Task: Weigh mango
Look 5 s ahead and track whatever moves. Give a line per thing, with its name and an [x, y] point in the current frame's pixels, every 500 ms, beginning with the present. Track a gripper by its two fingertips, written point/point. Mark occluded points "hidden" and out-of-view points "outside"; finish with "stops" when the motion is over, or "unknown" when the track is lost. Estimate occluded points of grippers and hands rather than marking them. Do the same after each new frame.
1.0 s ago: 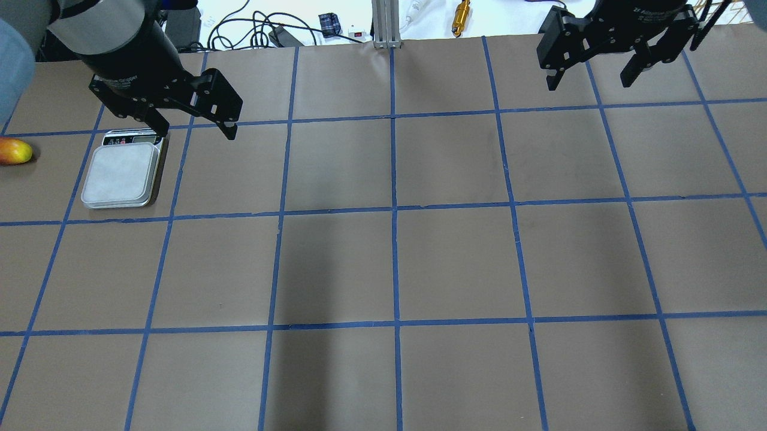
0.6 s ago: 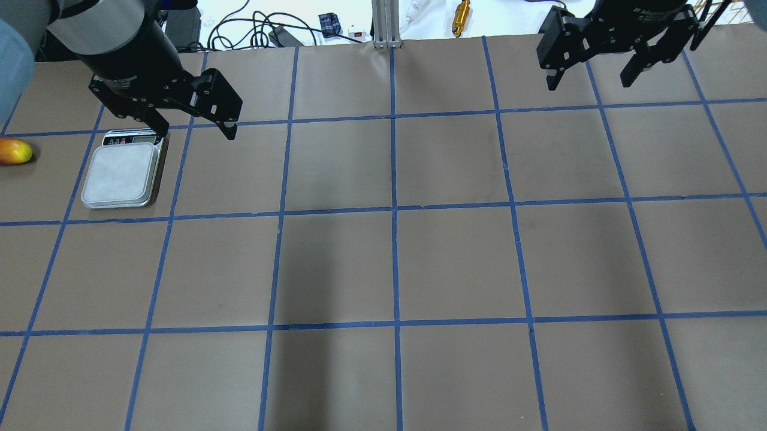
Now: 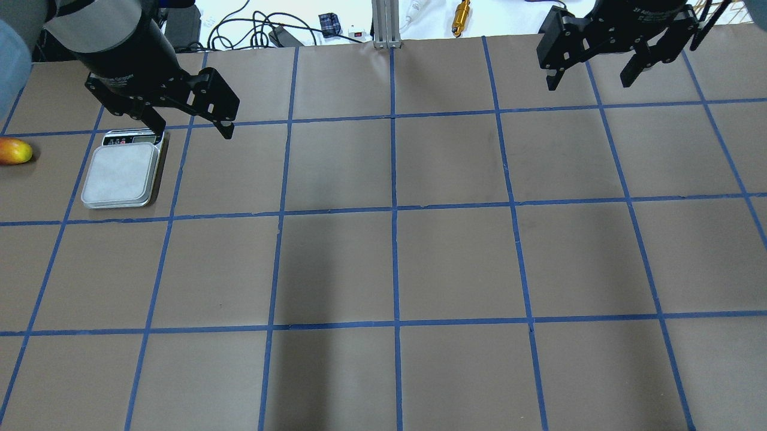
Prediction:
robot's left gripper: [165, 131]/[227, 133] [131, 123]/[189, 132] [83, 123]/[127, 141] [66, 107]/[95, 131] [41, 97]/[53, 128] [10, 102]/[12, 135] outside outside outside [5, 140]/outside [16, 142]/[8, 174]

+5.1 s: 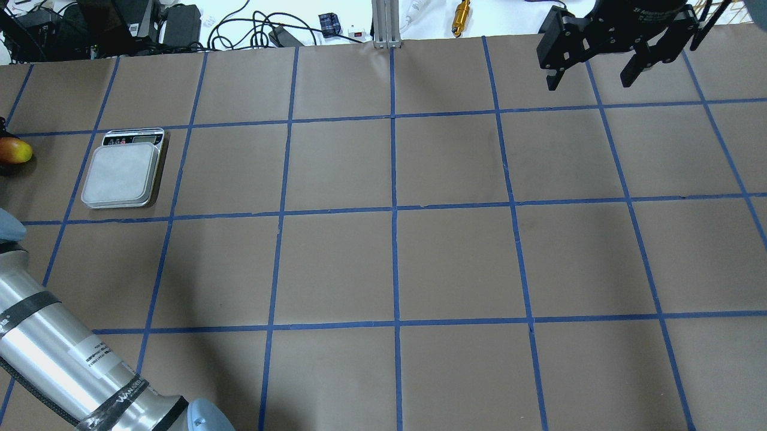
red and yellow mango: [6, 151] [3, 150] [3, 146] [25, 148] [82, 144] [104, 153] [109, 158] stops
robot's left gripper: [17, 143]/[9, 175] [13, 146]/[7, 168] [7, 141]/outside [36, 143]/[28, 167] [91, 139]/[86, 164] [115, 149]/[112, 173] [119, 152]/[114, 180] [110, 143]/[105, 178] [74, 126]/[73, 164] [28, 130]/[33, 170] [4, 145]/[21, 183]

